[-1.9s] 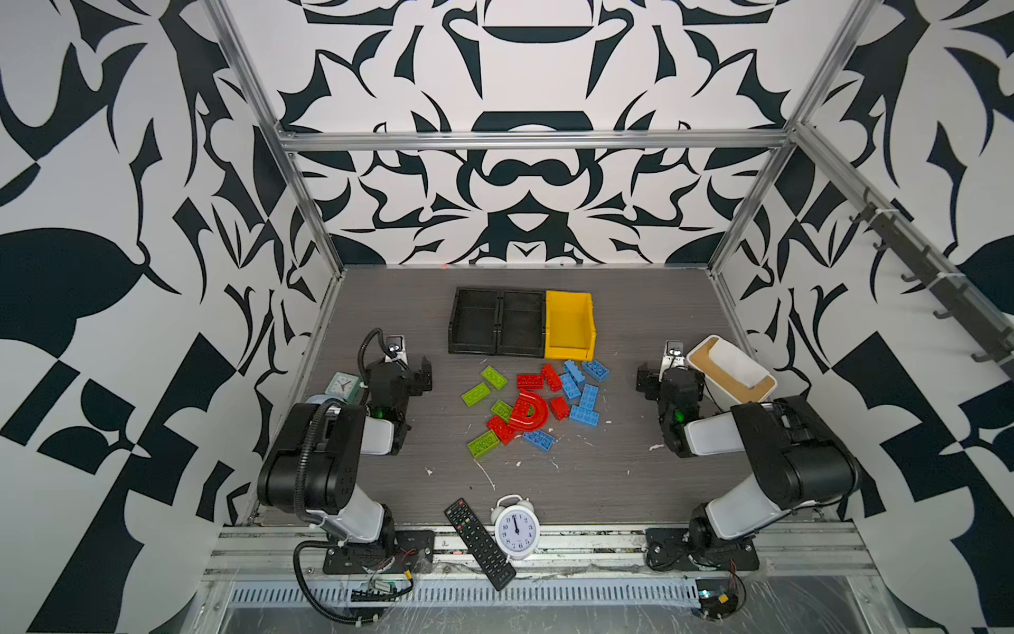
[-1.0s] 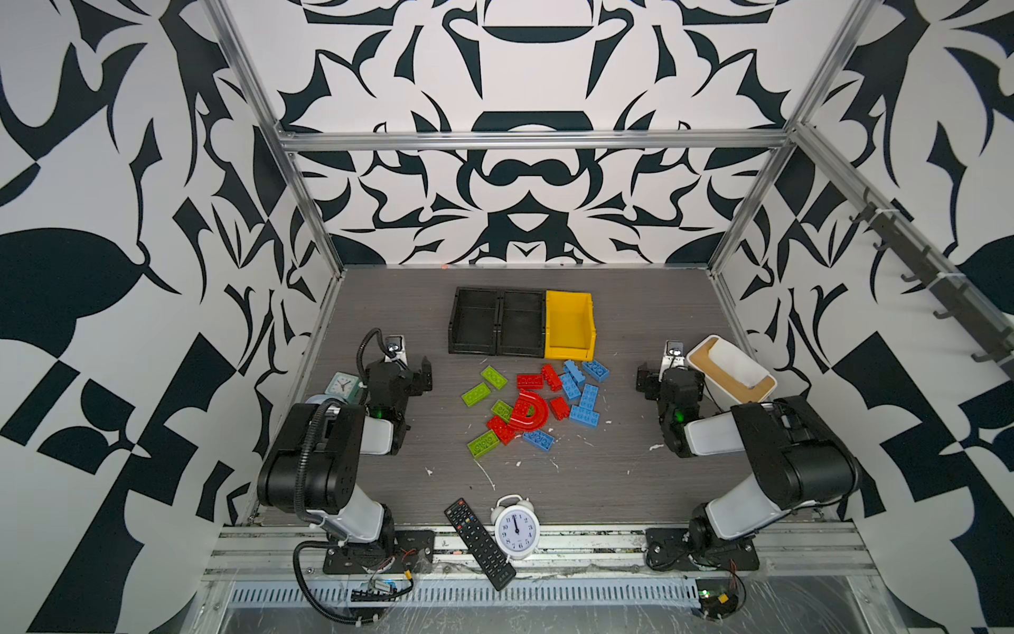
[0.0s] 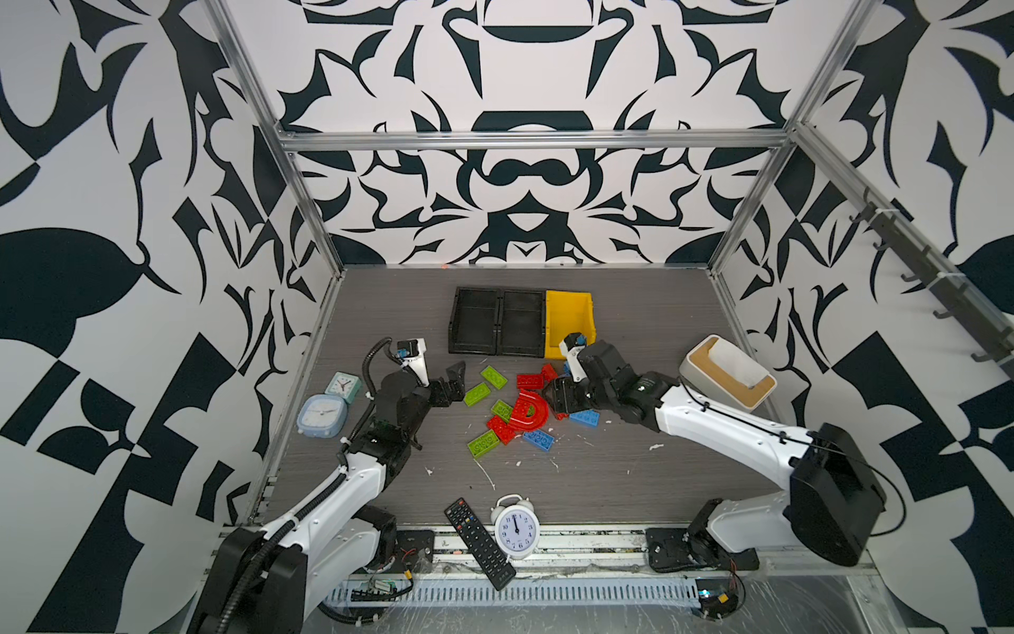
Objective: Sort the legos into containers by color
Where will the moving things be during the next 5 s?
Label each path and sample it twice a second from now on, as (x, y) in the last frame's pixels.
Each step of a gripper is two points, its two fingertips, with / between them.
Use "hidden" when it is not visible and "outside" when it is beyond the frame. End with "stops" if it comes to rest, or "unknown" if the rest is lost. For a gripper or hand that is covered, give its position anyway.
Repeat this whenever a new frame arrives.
red arch lego: (529, 412) (528, 411) (526, 410) (525, 410) (524, 409) (520, 406) (516, 406) (510, 398) (524, 331) (526, 327) (526, 322)
robot's right gripper: (543, 393)/(568, 388) (527, 420)/(549, 420) (529, 421)/(547, 425) (527, 416)/(543, 419) (526, 415)/(539, 418) (529, 411)/(536, 413) (531, 410)/(533, 411) (526, 397)/(528, 397) (539, 331)/(540, 332) (539, 326)/(541, 326) (539, 322)/(541, 322)

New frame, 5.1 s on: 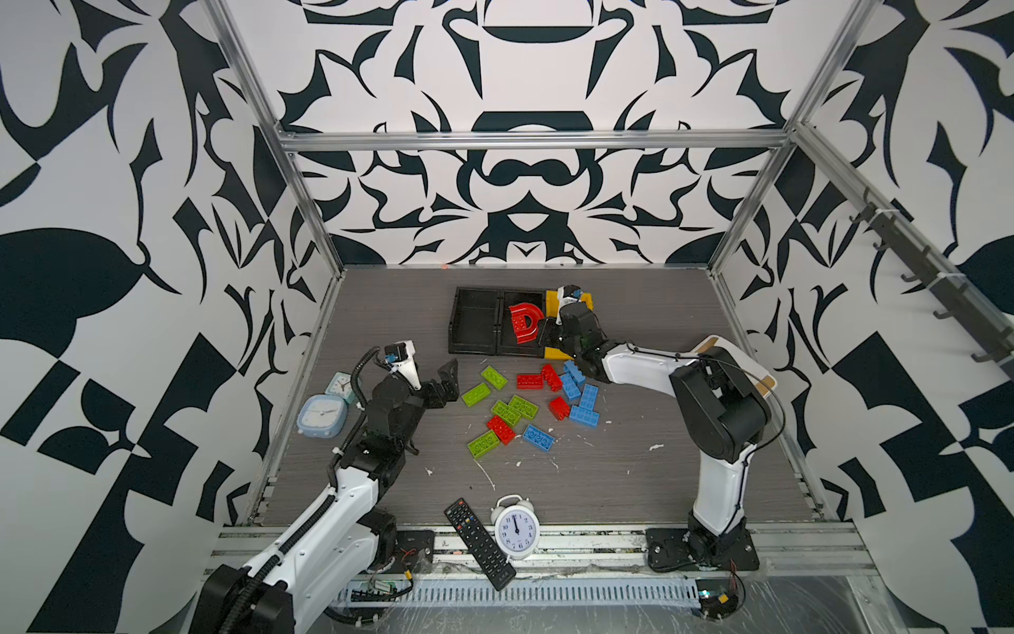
robot's right gripper: (538, 323)/(540, 323) (529, 319)/(540, 321) (509, 334)/(526, 333) (558, 373)/(579, 369) (554, 401)/(574, 394) (554, 407)/(574, 398) (552, 410)/(570, 401) (552, 410)/(564, 404) (551, 401)/(563, 395) (529, 340)/(542, 335) (513, 325)/(525, 321)

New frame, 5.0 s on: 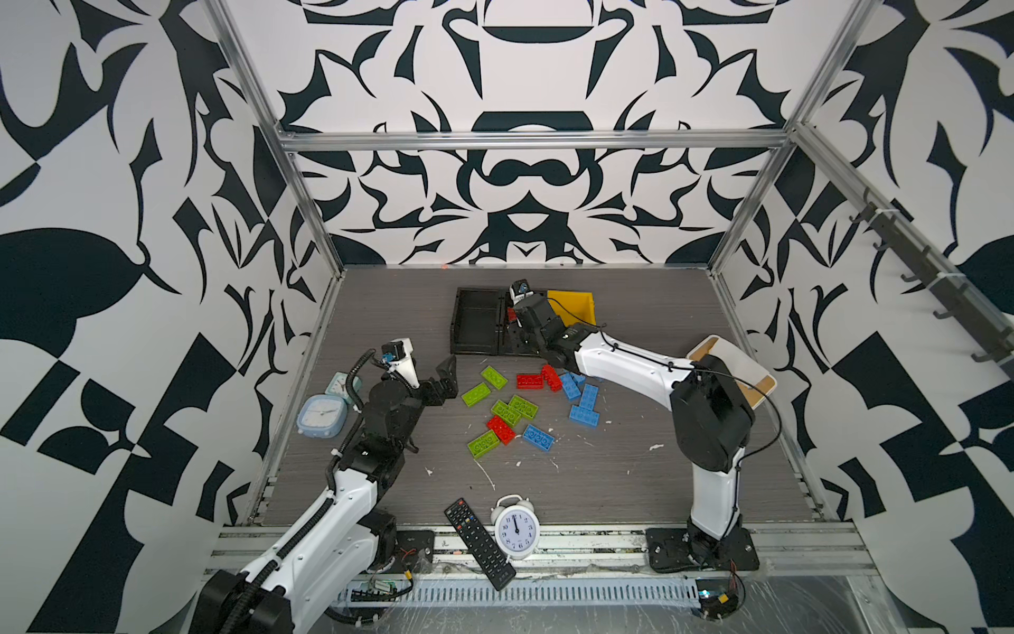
blue lego brick: (539, 439) (539, 439) (539, 439) (539, 439) (539, 439) (539, 439) hidden hidden hidden hidden (547, 382)
robot's right gripper: (513, 326)/(525, 322) (510, 317)/(522, 314) (507, 316)/(526, 311) (491, 340)/(511, 329) (523, 412)/(539, 393) (530, 438)/(545, 418) (532, 447)/(546, 427) (534, 450)/(547, 431) (538, 449)/(546, 436) (537, 444)/(545, 432) (547, 385)/(557, 377)

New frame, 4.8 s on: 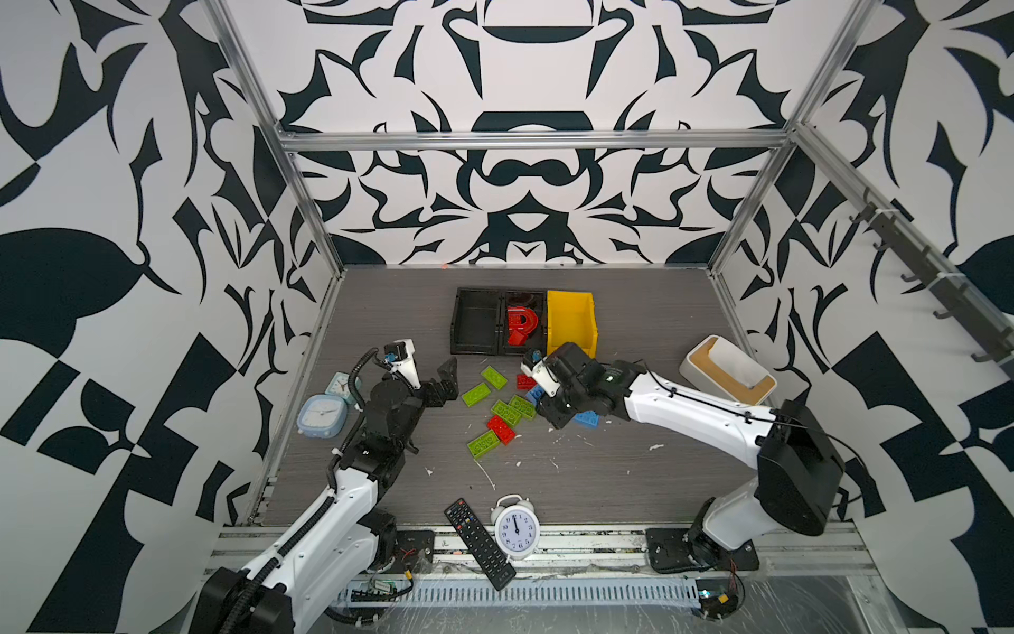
blue lego brick: (540, 395) (560, 356) (573, 327) (567, 324) hidden (572, 330) stops
robot's right gripper: (538, 410)/(548, 401) (569, 349)/(581, 345) (565, 332)/(576, 330) (558, 333)/(569, 332) (554, 332)/(571, 330) (580, 340)/(602, 338) (586, 397)/(609, 394) (576, 413)/(598, 408) (572, 413)/(594, 408) (574, 428)/(596, 423) (573, 429)/(597, 422)

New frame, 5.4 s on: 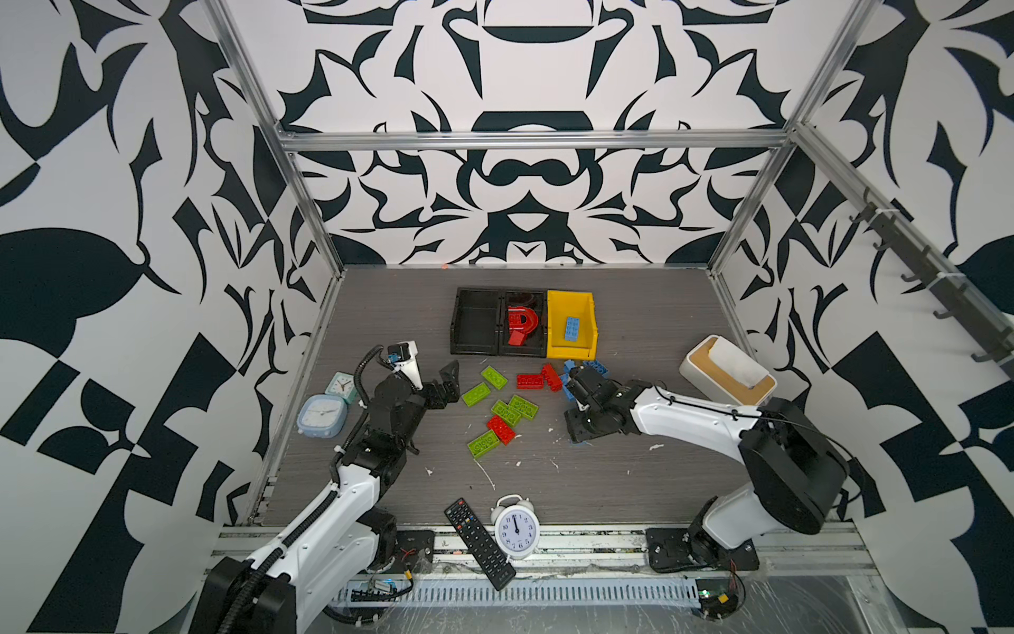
blue lego brick: hidden hidden (581, 431) hidden hidden (581, 329) stops
robot's left gripper: (418, 366)/(457, 363) (418, 366)/(457, 362) (418, 365)/(457, 362) (419, 366)/(457, 362) (419, 365)/(457, 362) (418, 365)/(457, 362) (418, 365)/(457, 362) (419, 365)/(457, 362) (420, 366)/(459, 364) (435, 367)/(470, 366) (452, 363)/(485, 367)
robot's right gripper: (570, 430)/(593, 423) (568, 427)/(586, 421) (571, 425)/(584, 422) (577, 374)/(590, 371) (580, 330)/(591, 328) (576, 320)/(588, 319) (572, 320)/(592, 318) (584, 342)/(606, 340) (587, 395)/(610, 393) (582, 403)/(605, 401) (576, 405)/(599, 402)

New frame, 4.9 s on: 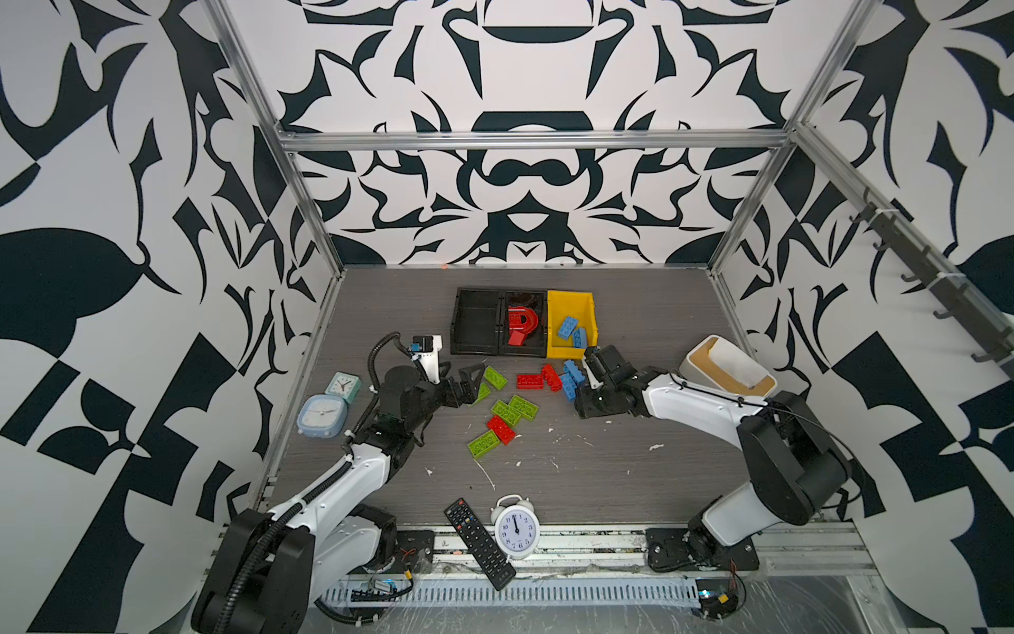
blue lego brick: hidden hidden hidden hidden hidden (594, 381) (589, 351) (565, 324) (562, 324) (562, 335) (561, 336)
robot's right gripper: (577, 405)/(600, 402) (574, 405)/(596, 402) (584, 406)/(600, 403) (585, 408)/(602, 405) (586, 408)/(598, 406) (593, 397)/(606, 395) (582, 360)/(595, 358) (558, 333)/(570, 331) (558, 327)/(569, 325) (554, 326)/(574, 324) (571, 343)/(589, 341)

